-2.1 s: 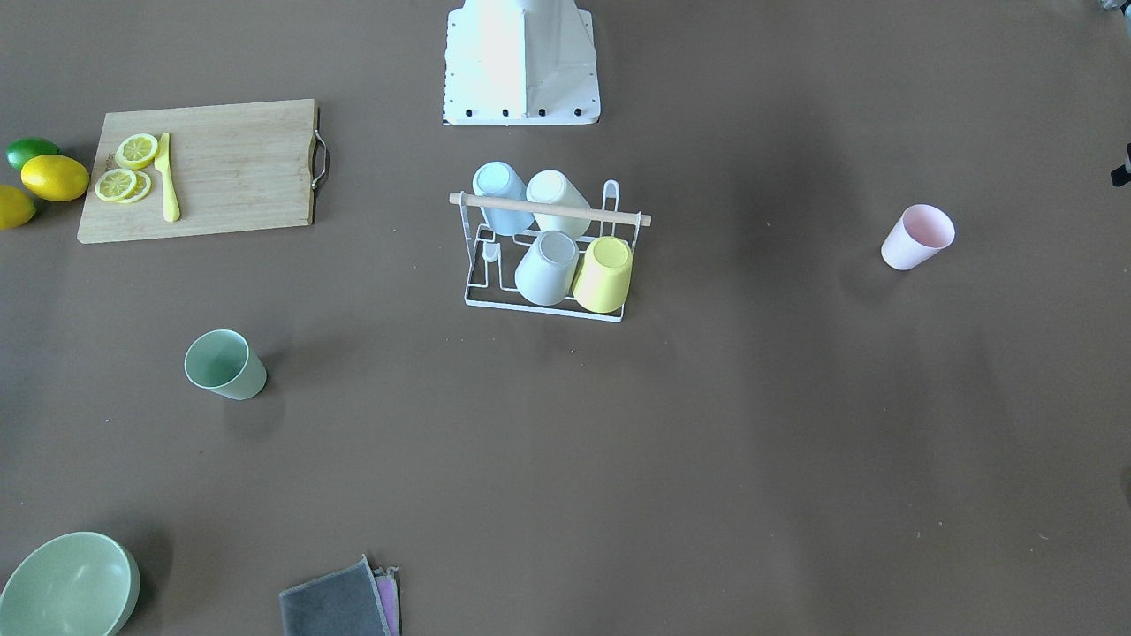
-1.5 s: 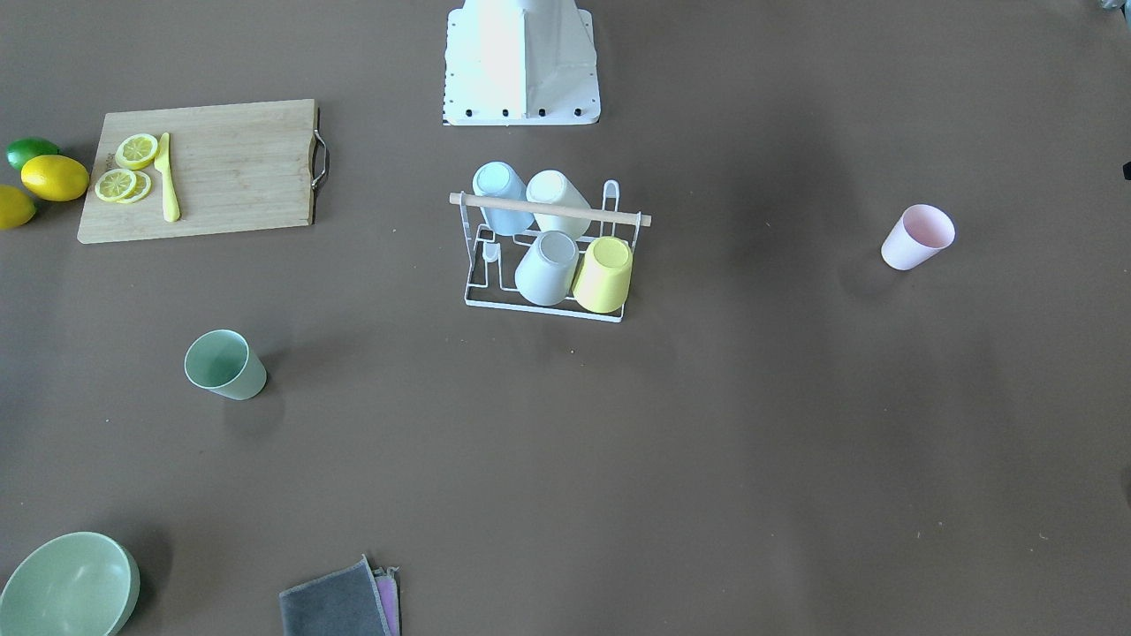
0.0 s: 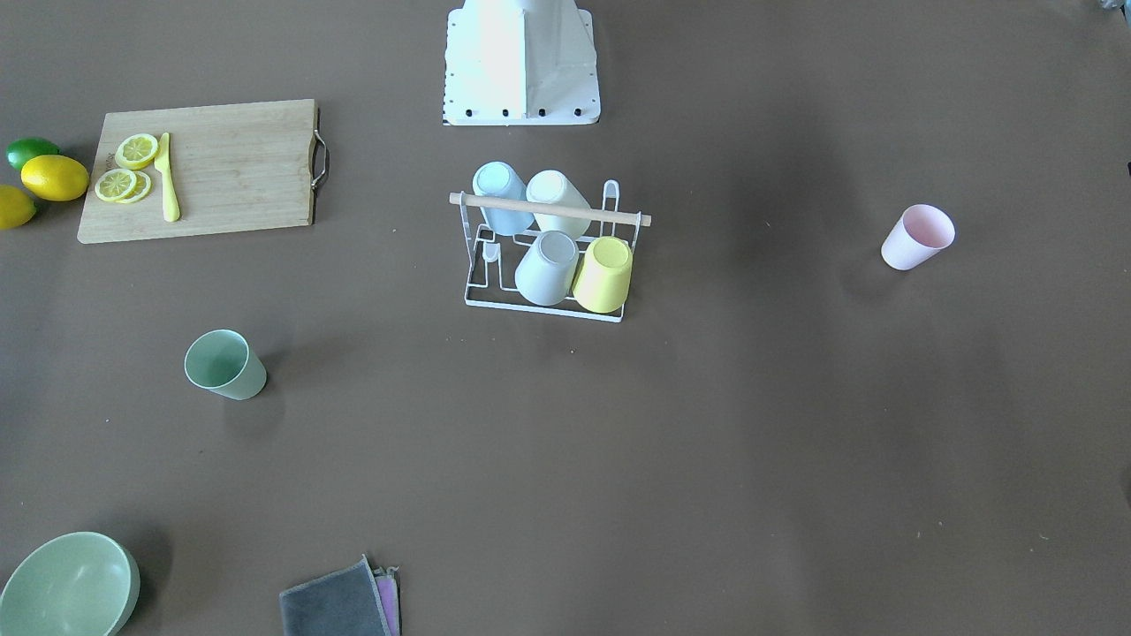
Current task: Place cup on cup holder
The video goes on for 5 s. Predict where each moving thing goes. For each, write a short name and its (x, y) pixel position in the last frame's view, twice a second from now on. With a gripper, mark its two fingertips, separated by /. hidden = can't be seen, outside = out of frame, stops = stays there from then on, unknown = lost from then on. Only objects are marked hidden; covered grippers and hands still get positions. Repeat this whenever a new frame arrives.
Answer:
robot's left gripper: outside outside outside outside outside outside outside outside outside/(1126, 205) (1129, 235)/(1054, 222) (1055, 250)/(983, 238)
robot's right gripper: outside outside outside outside outside (76, 289)/outside (180, 331)/(94, 355) (224, 380)/(140, 411) (238, 402)/(158, 440) (254, 394)/(180, 432) (264, 387)/(194, 425)

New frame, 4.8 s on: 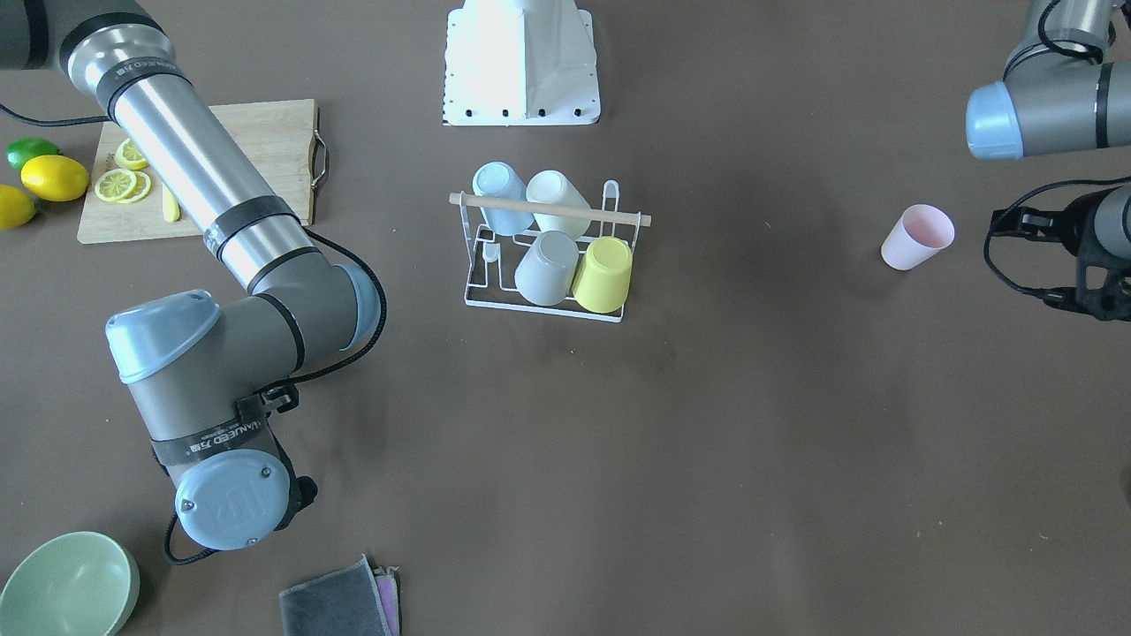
pink cup: (917, 237) (917, 237) (917, 237) hidden hidden (921, 240) (923, 240) (926, 238) (929, 237) (898, 231) (867, 225)
robot's left gripper: (1072, 242)/(1001, 229) (1030, 257)/(957, 243) (995, 260)/(931, 235) (953, 261)/(894, 234) (945, 260)/(889, 231) (945, 258)/(891, 227) (953, 257)/(901, 226) (953, 253)/(901, 221) (954, 249)/(910, 223) (950, 259)/(909, 234) (897, 244)/(857, 216)
robot's right gripper: (262, 388)/(191, 425) (265, 381)/(199, 421) (265, 372)/(202, 413) (259, 369)/(198, 410) (259, 366)/(199, 407) (265, 362)/(205, 401) (260, 356)/(200, 395) (250, 349)/(191, 388) (227, 362)/(178, 394) (205, 388)/(149, 425) (225, 403)/(170, 444)

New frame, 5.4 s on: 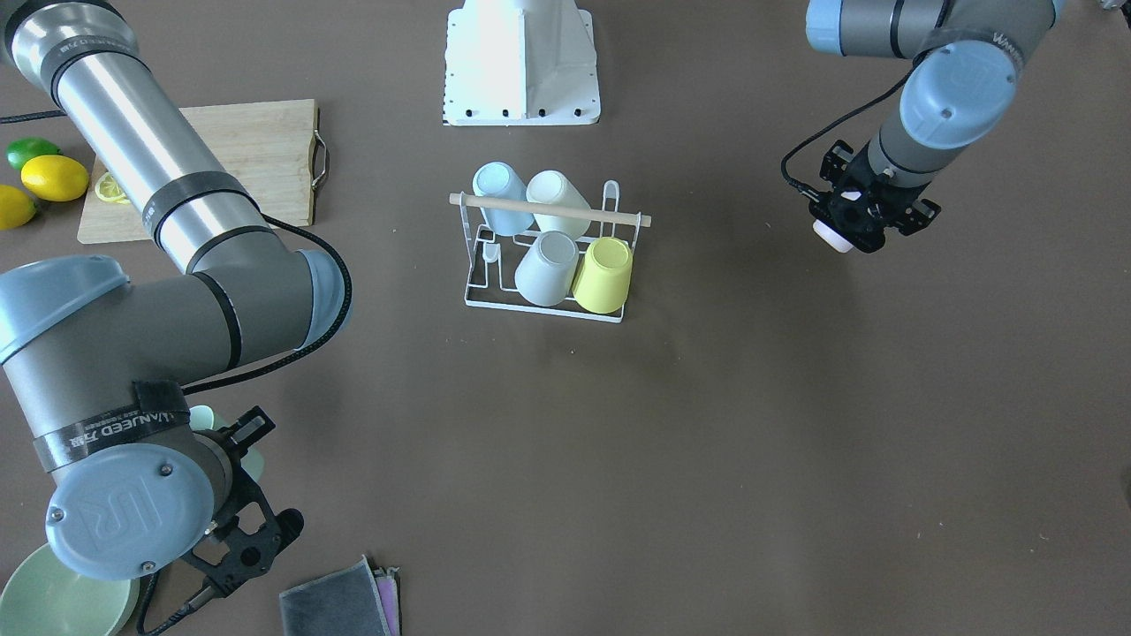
green cup: (221, 447) (256, 510) (266, 519) (273, 523) (300, 510) (425, 407) (449, 356) (473, 304) (497, 254) (499, 249) (501, 243)
pink cup: (845, 221) (830, 189) (791, 162) (749, 135) (710, 115) (683, 124) (664, 134) (645, 143) (627, 152) (627, 161) (627, 169)
robot's left gripper: (877, 224)/(838, 195) (854, 204)/(813, 172) (836, 201)/(792, 166) (779, 182)/(731, 147) (728, 134)/(680, 100) (699, 146)/(655, 112) (676, 152)/(636, 116) (654, 161)/(616, 126) (640, 174)/(602, 140) (636, 180)/(598, 147) (644, 190)/(605, 158)
robot's right gripper: (243, 435)/(189, 476) (282, 484)/(227, 527) (289, 523)/(230, 569) (286, 533)/(221, 582) (341, 498)/(281, 553) (458, 392)/(417, 448) (490, 293)/(466, 351) (516, 234)/(501, 291) (520, 234)/(506, 289) (530, 233)/(516, 287) (532, 224)/(519, 277)

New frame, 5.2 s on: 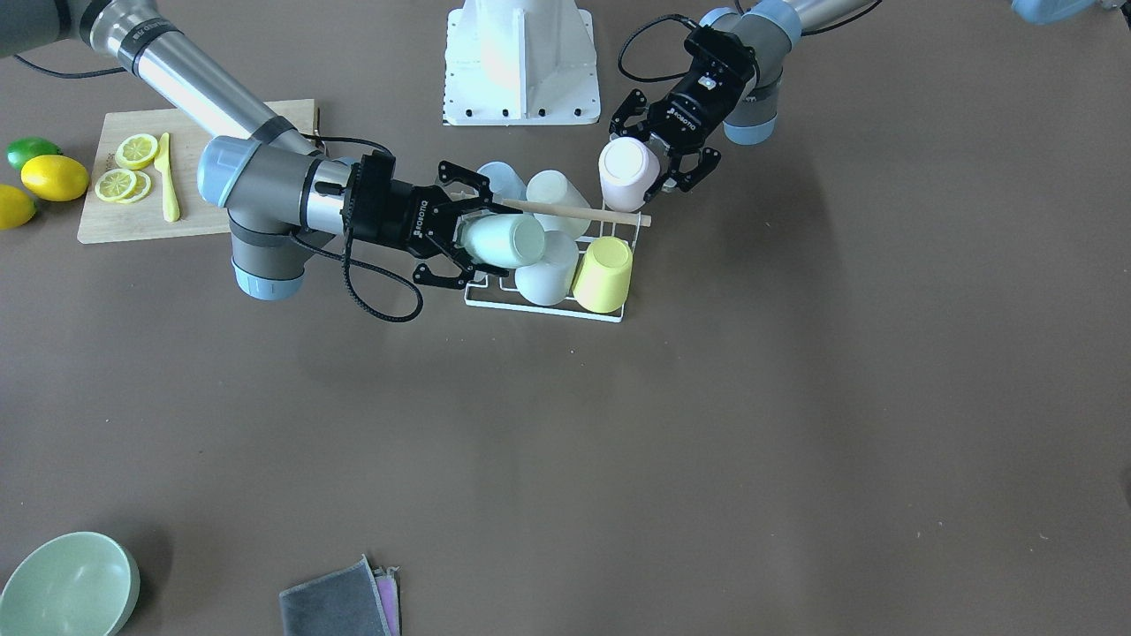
green cup: (502, 240) (497, 251) (493, 261) stops
pink cup: (627, 173) (622, 185) (616, 196) (611, 205) stops
robot's left gripper: (641, 194)/(602, 162) (626, 202)/(587, 171) (633, 205)/(588, 169) (644, 205)/(591, 164) (685, 192)/(627, 159) (728, 218)/(665, 192) (847, 254)/(781, 241) (1082, 206)/(1016, 207) outside stops
robot's right gripper: (525, 221)/(512, 274) (514, 221)/(502, 274) (506, 223)/(485, 294) (472, 275)/(436, 350) (417, 386)/(350, 453) (336, 453)/(252, 495) (213, 432)/(113, 461) (61, 366)/outside outside outside outside

